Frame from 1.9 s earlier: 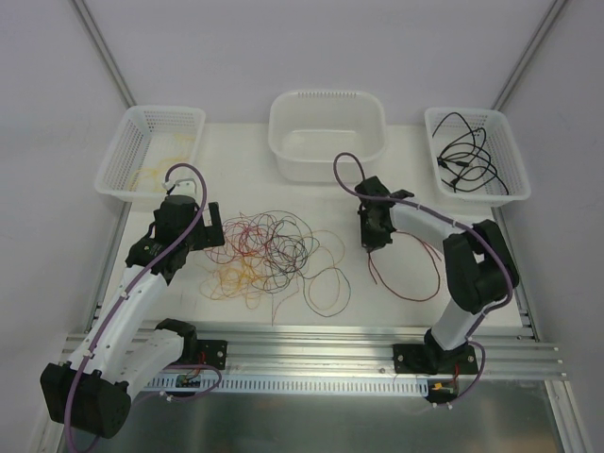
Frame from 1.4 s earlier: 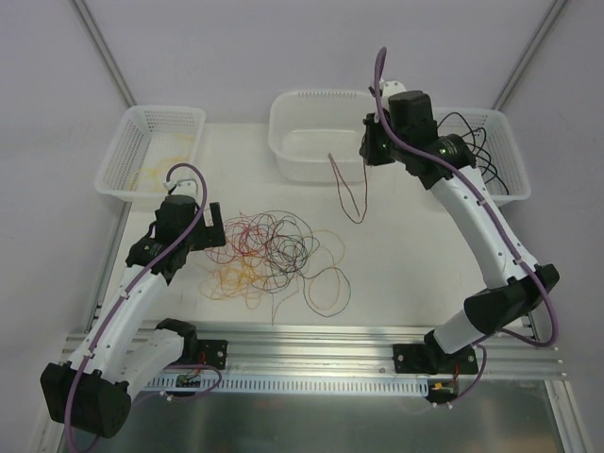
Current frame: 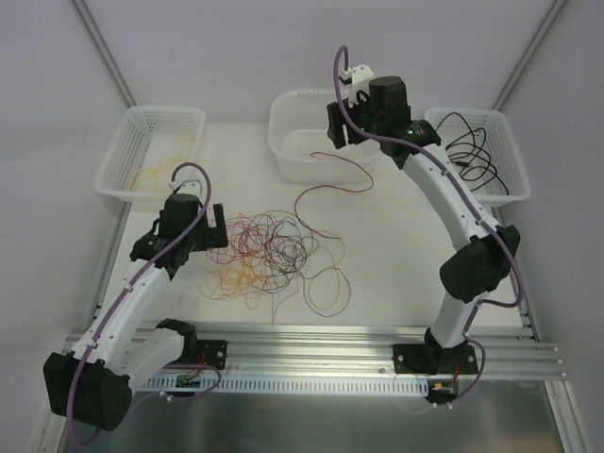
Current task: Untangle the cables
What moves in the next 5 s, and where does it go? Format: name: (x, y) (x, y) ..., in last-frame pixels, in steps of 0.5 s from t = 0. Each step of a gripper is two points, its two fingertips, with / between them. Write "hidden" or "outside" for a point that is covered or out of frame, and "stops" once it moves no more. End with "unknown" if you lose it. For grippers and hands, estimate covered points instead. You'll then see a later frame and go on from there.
thick red cable: (333, 192) (333, 192) (333, 192) (332, 189) (329, 166) (327, 118) (330, 132) (342, 143) stops
yellow wire bundle: (248, 277) (248, 277) (248, 277) (248, 277) (248, 277) (248, 277) (248, 277) (248, 277) (248, 276) (252, 275) (269, 273)
thin red wire bundle: (249, 242) (249, 242) (249, 242) (249, 242) (249, 242) (249, 242) (249, 242) (249, 242) (249, 242) (253, 240) (272, 233)
thin black wire bundle: (293, 257) (293, 257) (293, 257) (293, 257) (293, 257) (293, 257) (293, 257) (293, 257) (293, 257) (295, 255) (314, 242)
single thin red wire: (261, 264) (261, 264) (261, 264) (261, 264) (261, 264) (261, 264) (261, 264) (261, 264) (261, 264) (264, 264) (285, 263)
robot's left gripper: (189, 237)/(224, 234) (190, 237)/(224, 234) (190, 237)/(224, 234) (190, 237)/(224, 234) (191, 237)/(225, 234) (191, 237)/(225, 234) (191, 238)/(226, 235) (194, 238)/(228, 235) (201, 240)/(234, 238) (205, 242)/(238, 240) (237, 251)/(268, 252)
robot's right gripper: (330, 134)/(352, 123) (323, 217)/(330, 212) (314, 233)/(318, 230) (317, 233)/(317, 233) (323, 149)/(323, 149) (345, 67)/(345, 67) (333, 118)/(335, 118) (312, 158)/(333, 149) (287, 240)/(308, 230) (301, 244)/(301, 244) (319, 216)/(319, 216)

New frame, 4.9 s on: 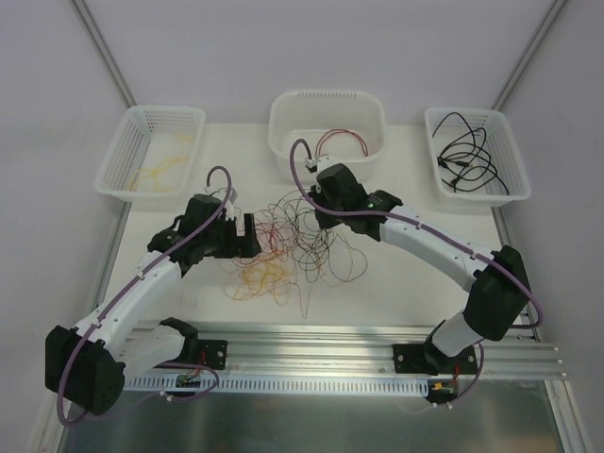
yellow wire bundle: (269, 273) (272, 275) (270, 272) (245, 247) (222, 232) (227, 247) (240, 268) (240, 269) (249, 274) (301, 272) (308, 278)
thin red wire bundle: (272, 232) (274, 238) (275, 240) (300, 230) (336, 229) (348, 232) stops
thin black wire bundle: (313, 241) (320, 250) (322, 256) (367, 244) (398, 245) (397, 258) (394, 270) stops
single thin red wire: (285, 261) (284, 271) (281, 272) (287, 260) (290, 262) (297, 272) (308, 278) (308, 278) (319, 264) (351, 251) (364, 247)
robot's left gripper: (229, 248)/(260, 248) (239, 285)/(271, 276) (256, 272)/(274, 266) (232, 244)/(233, 243) (197, 211)/(198, 211) (227, 248)/(228, 248) (238, 253)/(239, 253) (238, 254)/(239, 254) (229, 250)/(233, 248) (217, 254)/(245, 246) (261, 264)/(287, 266)
robot's right gripper: (318, 216)/(318, 216) (326, 233)/(326, 233) (324, 238)/(324, 238) (384, 222)/(384, 222) (432, 221)/(433, 221) (365, 249)/(385, 244) (287, 279)/(301, 270) (281, 287)/(281, 287) (325, 263)/(325, 263) (373, 238)/(373, 238) (366, 218)/(366, 218)

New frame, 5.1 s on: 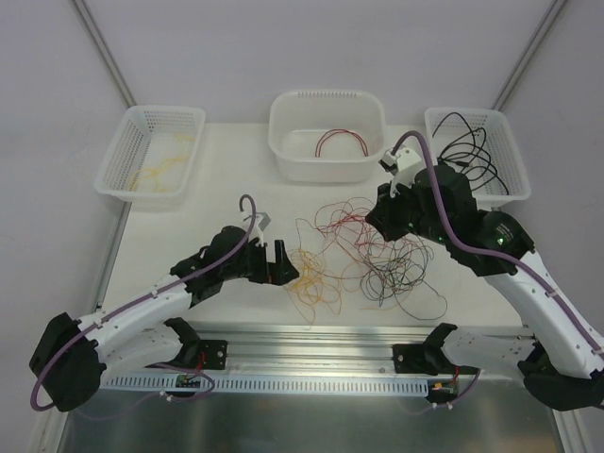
yellow wire bundle: (311, 279) (312, 269) (277, 246) (248, 234) (243, 243) (256, 262) (264, 268) stops
single thin red wire: (367, 245) (376, 247) (404, 248) (418, 262) (416, 275) (402, 230) (370, 138) (344, 95) (333, 113) (331, 133) (330, 135)
robot's left gripper: (272, 268)/(298, 272) (294, 267)/(312, 267) (273, 239)/(274, 239) (228, 238)/(229, 238) (224, 226)/(225, 226) (241, 279)/(246, 278) (240, 270)/(271, 268) (247, 253)/(277, 255) (245, 259)/(275, 262) (244, 260)/(274, 263) (240, 268)/(270, 267)
robot's right gripper: (368, 216)/(368, 216) (368, 218)/(368, 218) (403, 226)/(403, 226) (402, 234)/(403, 234) (386, 259)/(386, 259) (390, 228)/(390, 228) (407, 129)/(407, 129) (349, 83)/(349, 83) (334, 116)/(335, 116) (336, 109)/(360, 105) (343, 162)/(370, 157)

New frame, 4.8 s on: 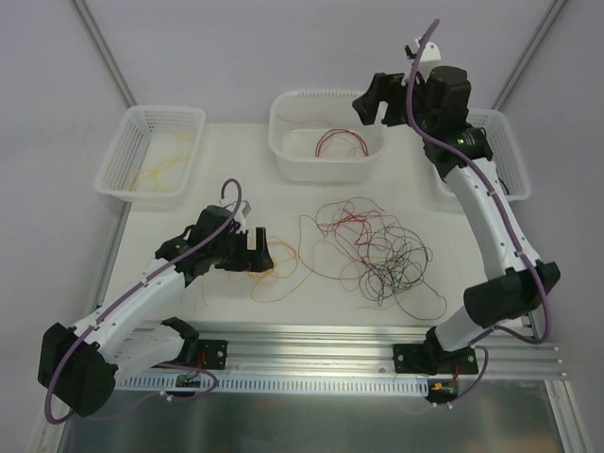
yellow wire bundle: (265, 267) (265, 267) (265, 267) (266, 264) (268, 262) (273, 261) (274, 259) (269, 255) (258, 246) (249, 248) (246, 247)
thin red wire bundle: (352, 235) (352, 235) (352, 235) (358, 236) (369, 236) stops
robot's left gripper: (243, 262)/(273, 264) (238, 278)/(267, 274) (242, 280)/(271, 271) (250, 272)/(277, 263) (252, 266)/(277, 257) (272, 264)/(303, 265) (305, 254)/(334, 260) (293, 241)/(294, 241) (183, 175)/(185, 174) (143, 179)/(144, 179) (170, 199)/(172, 199)
robot's right gripper: (354, 103)/(384, 99) (317, 247)/(338, 237) (297, 245)/(311, 241) (306, 235)/(306, 235) (418, 199)/(418, 199) (413, 252)/(413, 252) (404, 253)/(404, 253) (403, 252)/(403, 252) (404, 253)/(404, 253) stops

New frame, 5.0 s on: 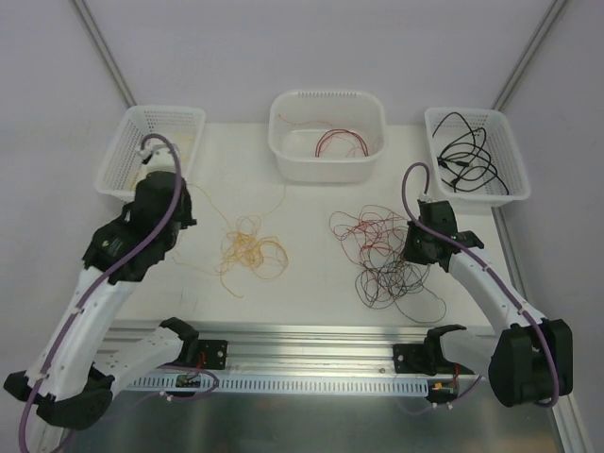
yellow wire bundle: (245, 247) (253, 248) (261, 249) (269, 250) (222, 200) (169, 144) (163, 153) (163, 164) stops
thin red wire bundle: (372, 237) (370, 238) (368, 239) (366, 241) (365, 241) (364, 242) (364, 242) (364, 242) (364, 242) (358, 240) (344, 237)
thin black wire bundle: (392, 277) (392, 277) (392, 277) (392, 277) (392, 277) (392, 277) (392, 277) (392, 277) (392, 277) (383, 276) (364, 274)
robot's left gripper: (181, 203)/(183, 203) (234, 238)/(258, 235) (243, 253)/(274, 249) (262, 248)/(263, 248) (252, 181)/(254, 181) (155, 127)/(156, 126) (143, 150)/(145, 148) (128, 155)/(153, 136) (171, 154)/(201, 137) (217, 227)/(248, 222) (221, 235)/(250, 232)
robot's right gripper: (401, 256)/(404, 257) (387, 255)/(400, 258) (377, 250)/(407, 252) (381, 252)/(412, 253) (386, 261)/(416, 260) (382, 267)/(410, 262) (380, 268)/(408, 263) (379, 271)/(407, 266) (382, 278)/(410, 273) (384, 269)/(416, 271) (362, 272)/(365, 272)

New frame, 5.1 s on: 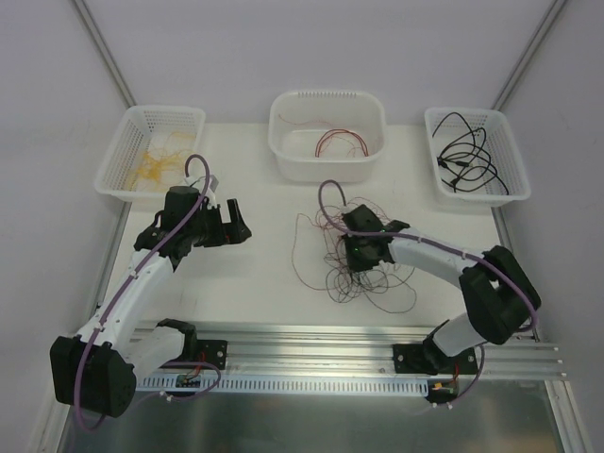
thin red wire bundle: (342, 237) (297, 231) (308, 232) (302, 233) (252, 224) (218, 204) (250, 233) (281, 257) stops
thin black wire bundle: (361, 274) (319, 265) (344, 268) (346, 265) (370, 257) (440, 246) (422, 227) (455, 175) (493, 125) (493, 116) (475, 159)
robot's left gripper: (221, 235)/(250, 232) (226, 238)/(254, 235) (256, 244)/(284, 242) (293, 238)/(319, 236) (244, 223)/(245, 223) (194, 201)/(195, 201) (234, 226)/(235, 226) (252, 249)/(272, 252) (233, 230)/(265, 236) (221, 227)/(255, 232) (221, 228)/(255, 233)
robot's right gripper: (349, 269)/(349, 269) (320, 255)/(320, 255) (347, 265)/(347, 265) (351, 269)/(351, 269) (392, 256)/(392, 256) (443, 235)/(443, 235) (431, 214)/(431, 214) (462, 159)/(462, 159) (519, 84)/(519, 84) (512, 102)/(512, 102) (473, 159)/(475, 160)

